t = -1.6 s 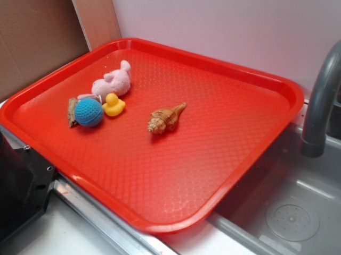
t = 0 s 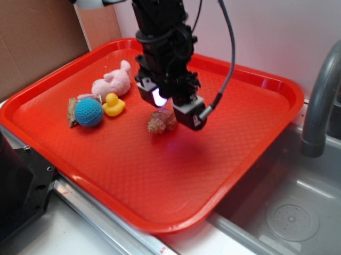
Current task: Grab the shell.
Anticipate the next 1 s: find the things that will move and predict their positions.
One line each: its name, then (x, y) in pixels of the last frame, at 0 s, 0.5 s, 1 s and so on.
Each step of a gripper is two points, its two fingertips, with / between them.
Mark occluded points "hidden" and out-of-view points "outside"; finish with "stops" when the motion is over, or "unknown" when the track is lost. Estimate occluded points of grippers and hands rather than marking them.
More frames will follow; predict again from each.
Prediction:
brown spiral seashell: (166, 118) (162, 126) (134, 101)
robot's right gripper: (167, 114)/(196, 132) (159, 133)/(184, 153) (133, 118)/(153, 132)

